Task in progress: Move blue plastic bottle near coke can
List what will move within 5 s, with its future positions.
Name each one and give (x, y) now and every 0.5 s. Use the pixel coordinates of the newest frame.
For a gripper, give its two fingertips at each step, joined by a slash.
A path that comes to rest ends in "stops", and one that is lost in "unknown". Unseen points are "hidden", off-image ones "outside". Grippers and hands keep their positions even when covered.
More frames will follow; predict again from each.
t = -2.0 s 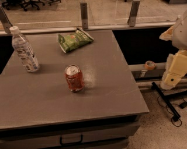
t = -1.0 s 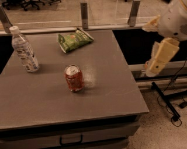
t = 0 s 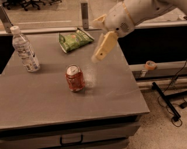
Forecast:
clear plastic bottle: (25, 51) (25, 51) (25, 51) (25, 51) (25, 51) (25, 51) (25, 51) (27, 50) (34, 47) (40, 43) (49, 42)
robot gripper: (94, 60)/(91, 24) (90, 60)/(88, 24) (76, 60)/(78, 26) (58, 60)/(64, 28) (40, 59)/(51, 31) (31, 63)/(40, 34) (24, 63)/(33, 35) (24, 60)/(30, 39) (30, 56)/(35, 39) (36, 53)/(41, 39) (45, 52)/(50, 39)

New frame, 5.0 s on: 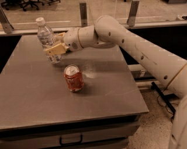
clear plastic bottle: (49, 42) (57, 45) (64, 48) (67, 51) stops
robot gripper: (45, 52)/(50, 39) (53, 54)/(58, 41) (60, 57)/(65, 44) (63, 60)/(69, 47) (63, 62)/(69, 49) (64, 64)/(72, 47) (66, 70)/(79, 42) (65, 67)/(81, 40) (66, 62)/(84, 35) (77, 61)/(97, 32) (83, 59)/(106, 31)

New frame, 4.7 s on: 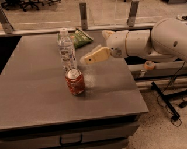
clear plastic bottle: (68, 52) (68, 52) (68, 52) (68, 52) (68, 51) (69, 48) (70, 46) (70, 47) (68, 52) (67, 56) (67, 58)
robot gripper: (82, 61)/(103, 33) (84, 58)/(107, 30) (79, 53)/(102, 26) (70, 53)/(90, 27) (64, 52)/(78, 33) (62, 50)/(70, 38) (63, 47)/(71, 35) (64, 49)/(72, 36) (61, 54)/(70, 41) (60, 58)/(69, 45) (61, 60)/(70, 46)

